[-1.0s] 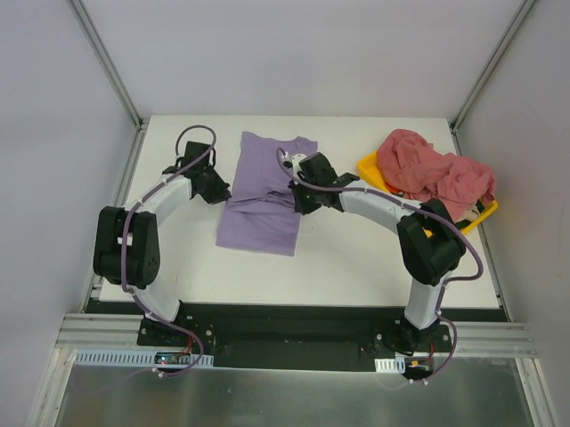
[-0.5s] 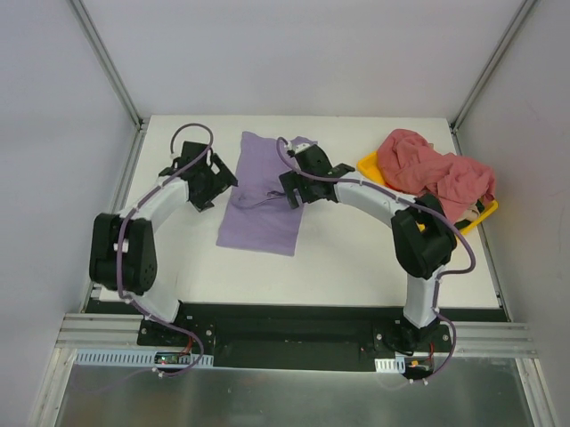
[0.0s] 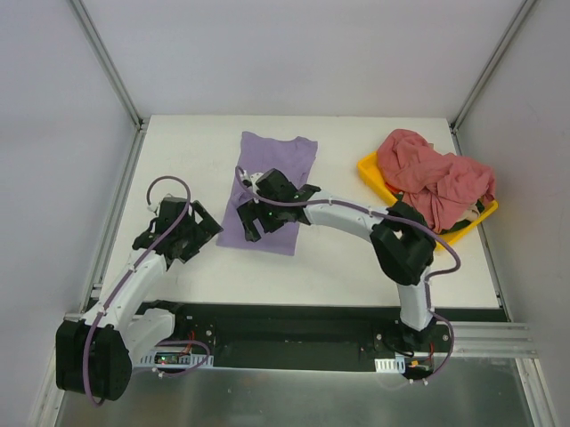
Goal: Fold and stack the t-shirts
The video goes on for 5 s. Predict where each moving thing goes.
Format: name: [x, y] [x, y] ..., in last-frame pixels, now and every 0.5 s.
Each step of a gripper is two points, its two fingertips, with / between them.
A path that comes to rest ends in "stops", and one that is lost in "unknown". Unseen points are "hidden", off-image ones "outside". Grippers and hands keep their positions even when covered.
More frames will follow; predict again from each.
purple t-shirt: [266, 193] [266, 193] [266, 193] [266, 193] [266, 193] [266, 204] [265, 225] [260, 245] [262, 246] [267, 242] [271, 239]
robot's left gripper: [198, 248]/[220, 227] [198, 253]/[220, 232] [206, 248]/[224, 233] [218, 240]/[223, 236] [221, 237]/[222, 237] [218, 242]/[219, 242] [203, 243]/[204, 242] [195, 246]/[196, 245] [218, 218]/[218, 218] [234, 199]/[235, 199] [239, 198]/[245, 194]
robot's right gripper: [248, 237]/[270, 224] [239, 186]/[264, 182] [270, 243]/[288, 222] [273, 260]/[283, 236] [277, 266]/[282, 249] [282, 257]/[283, 256] [265, 289]/[265, 289] [259, 301]/[259, 301] [292, 256]/[292, 256] [309, 229]/[309, 229] [313, 225]/[314, 224]

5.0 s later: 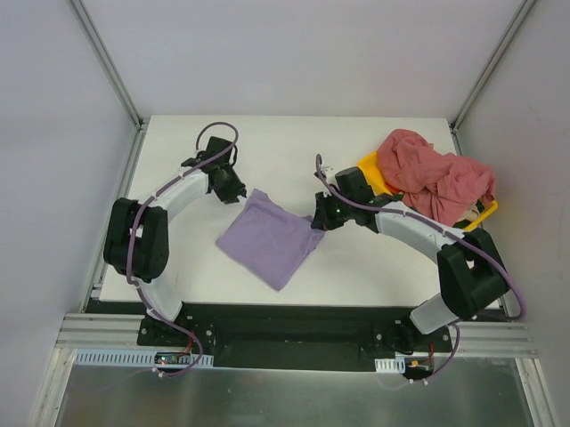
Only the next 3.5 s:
purple t-shirt: [271, 239] [271, 239] [272, 240] [262, 228] [226, 188] [202, 168] [188, 161] [184, 160]
robot's left gripper: [239, 198]/[244, 195] [226, 199]/[254, 192] [235, 218]/[258, 217] [242, 223]/[242, 223] [199, 171]/[200, 170] [181, 154]/[181, 154] [146, 151]/[156, 149] [173, 133]/[204, 120]
robot's right gripper: [312, 225]/[313, 225] [319, 228]/[344, 222] [331, 244]/[355, 238] [340, 247]/[366, 241] [351, 250]/[379, 245] [359, 247]/[389, 242] [361, 248]/[391, 243] [370, 236]/[402, 238]

